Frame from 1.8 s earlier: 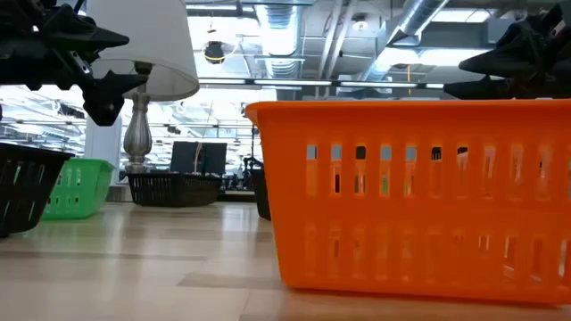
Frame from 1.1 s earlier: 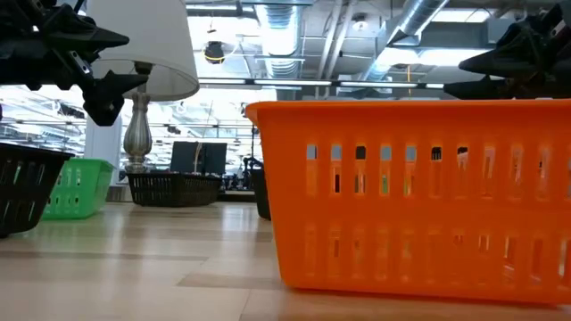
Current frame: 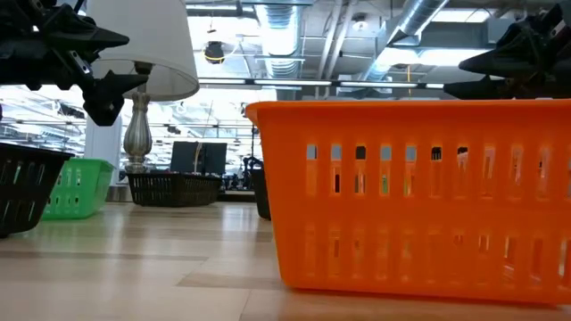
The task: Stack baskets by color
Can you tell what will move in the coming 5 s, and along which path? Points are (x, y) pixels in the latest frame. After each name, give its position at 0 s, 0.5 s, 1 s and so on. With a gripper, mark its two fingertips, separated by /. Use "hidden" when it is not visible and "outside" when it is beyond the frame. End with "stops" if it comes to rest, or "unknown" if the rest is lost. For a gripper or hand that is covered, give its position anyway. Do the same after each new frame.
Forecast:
small orange basket: hidden hidden hidden hidden hidden hidden hidden hidden (473, 160) (333, 69) (322, 116)
robot's left gripper: (145, 78)/(128, 43) (147, 82)/(133, 45) (155, 92)/(154, 61) (156, 68)/(150, 33) outside (164, 24)/outside (151, 51)/(171, 24) (147, 69)/(165, 40) (147, 70)/(165, 43) (157, 64)/(174, 37) (157, 66)/(175, 40)
robot's right gripper: (460, 71)/(445, 94) (460, 71)/(445, 94) (455, 65)/(445, 97) (445, 55)/(440, 89) outside/(458, 9) (529, 71)/(554, 88) (531, 134)/(559, 141) (537, 199)/(565, 204) (536, 174)/(537, 175) (347, 91)/(347, 91) (311, 149)/(311, 149)

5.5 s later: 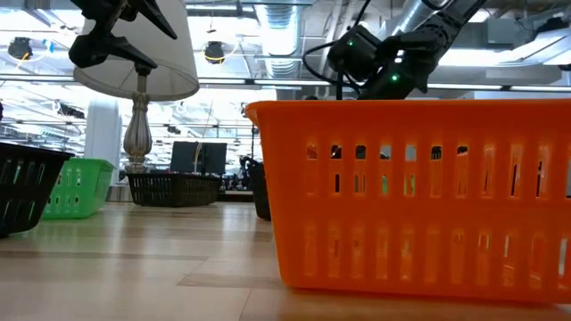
robot's right gripper: (317, 171)/(318, 171) (315, 172)/(323, 179) (310, 164)/(325, 177) (310, 146)/(328, 163) (339, 159)/(359, 171) (386, 145)/(402, 147) (400, 171)/(417, 167) (402, 192)/(419, 188) (398, 119)/(419, 125) (544, 66)/outside outside

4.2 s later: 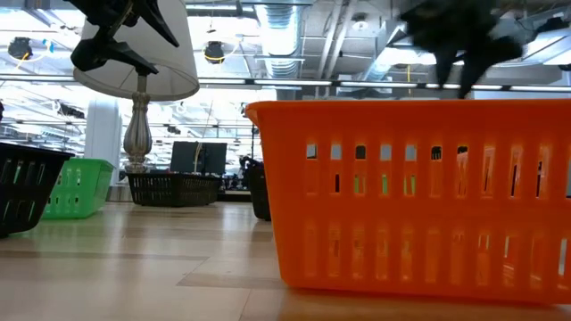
green basket: hidden hidden hidden hidden hidden (516, 109) (412, 121) (394, 148) (398, 154) (402, 159) (404, 163)
robot's right gripper: (448, 89)/(469, 98) outside outside outside outside outside (443, 112)/(443, 112) (405, 132)/(406, 133) (406, 151)/(408, 152) (419, 152)/(422, 153) (412, 151)/(422, 154)

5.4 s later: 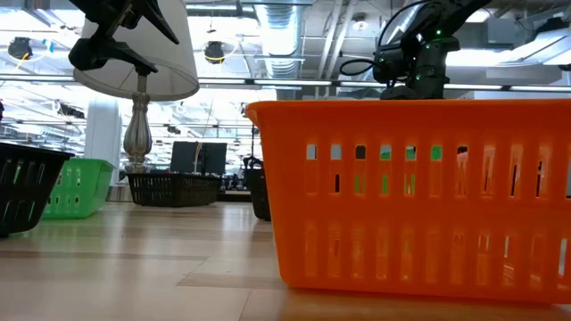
green basket: (404, 164) (402, 163) (386, 157) (382, 157) (387, 161) (392, 164) (392, 164) (392, 164) (392, 164) (392, 163) (385, 159)
robot's right gripper: (418, 153)/(420, 153) (416, 151)/(417, 151) (401, 134)/(401, 134) (405, 143)/(406, 144) (402, 145)/(407, 149) (395, 132)/(405, 138) (397, 134)/(405, 138) (396, 135)/(405, 138) (406, 151)/(414, 153) (412, 153)/(413, 154) (394, 139)/(394, 140)

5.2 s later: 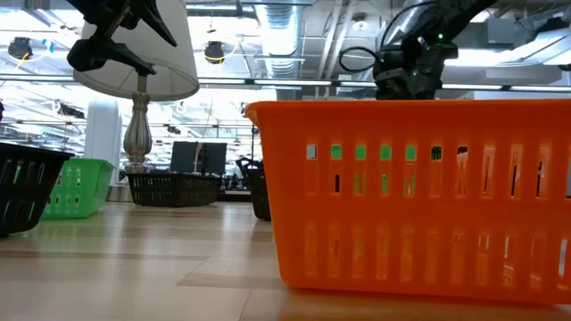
green basket: (381, 157) (388, 166) (389, 176) (388, 184) stops
robot's left gripper: (156, 72)/(175, 47) (154, 74)/(174, 50) (154, 74)/(174, 50) (157, 82)/(176, 59) (159, 128)/(182, 113) (169, 120)/(192, 103) (174, 117)/(197, 97) (182, 118)/(204, 102) (219, 85)/(234, 57) (205, 6)/outside outside
robot's right gripper: (399, 144)/(399, 144) (402, 153)/(404, 155) (403, 151)/(410, 157) (379, 103)/(387, 115) (403, 122)/(410, 130) (406, 145)/(410, 152) (401, 178)/(407, 181) (360, 125)/(366, 134) (313, 112)/(320, 120) (263, 118)/(270, 127) (245, 158)/(252, 161)

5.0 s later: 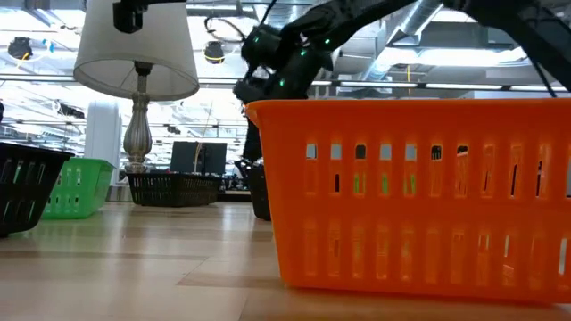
black slotted basket: (174, 189) (174, 189) (174, 189) (175, 189) (182, 188) (214, 190) (247, 192) stops
black slotted basket: (301, 194) (301, 194) (301, 194) (301, 194) (301, 194) (301, 194) (301, 194) (301, 194) (301, 192) (301, 178) (301, 165)
robot's left gripper: outside (182, 9)/outside outside (165, 5)/outside (163, 10)/outside (161, 15)/outside (150, 38)/(158, 7) (154, 35)/(162, 4) (154, 35)/(163, 4) (149, 42)/(160, 12) (148, 44)/(159, 15)
robot's right gripper: (245, 158)/(252, 161) (281, 164)/(287, 164) (207, 118)/(215, 122) (182, 144)/(190, 147) (186, 176)/(195, 177) (237, 180)/(244, 179) (273, 105)/(281, 109) (363, 58)/(377, 61) (360, 113)/(391, 125) (324, 182)/(357, 193) (340, 180)/(341, 180)

